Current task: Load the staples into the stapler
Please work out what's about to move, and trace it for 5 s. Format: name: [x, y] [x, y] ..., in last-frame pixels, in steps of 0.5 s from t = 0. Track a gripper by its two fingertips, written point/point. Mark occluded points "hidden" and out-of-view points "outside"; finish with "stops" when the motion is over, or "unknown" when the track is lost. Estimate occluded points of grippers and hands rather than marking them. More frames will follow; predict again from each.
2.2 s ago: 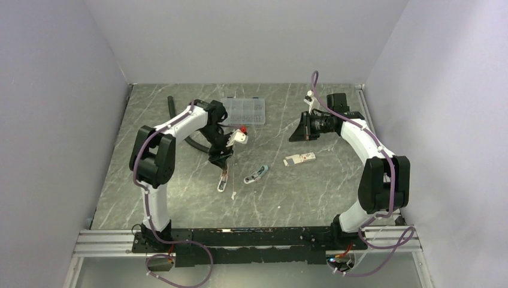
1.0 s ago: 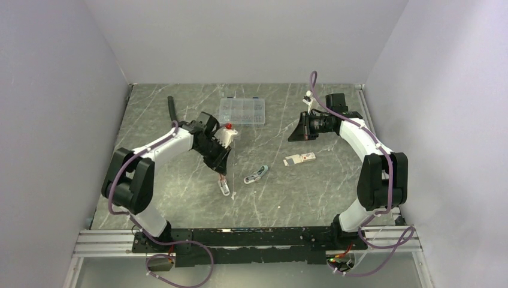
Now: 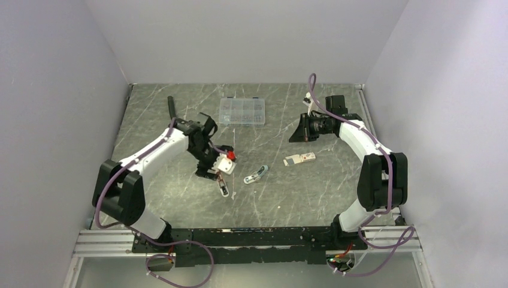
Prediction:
pink and white stapler: [223, 186] [223, 185] [224, 183] [228, 176] [234, 167] stops
robot's left gripper: [226, 163]/[216, 180] [226, 172]/[215, 183] [219, 178]/[216, 182] [222, 170]/[222, 175] [228, 164]/[230, 168] [227, 158]/[234, 173] [221, 146]/[229, 164] [215, 142]/[224, 160] stops
robot's right gripper: [290, 140]/[290, 140] [291, 140]/[291, 140] [291, 140]/[291, 140] [280, 140]/[281, 140] [259, 148]/[259, 148] [249, 153]/[250, 153] [240, 157]/[240, 157] [238, 159]/[238, 159] stops

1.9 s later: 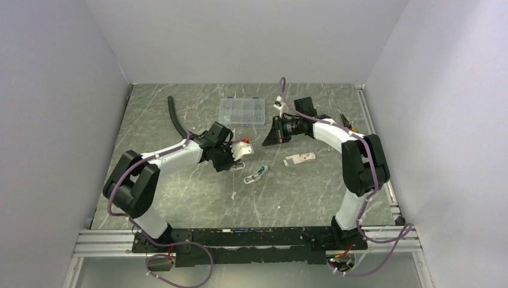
robot's left gripper: [228, 165]/[229, 169] [228, 160]/[233, 173] [225, 150]/[233, 168] [215, 142]/[224, 160] stops
robot's right gripper: [263, 145]/[263, 144] [251, 152]/[251, 152] [242, 157]/[242, 157] [238, 159]/[239, 159] stops

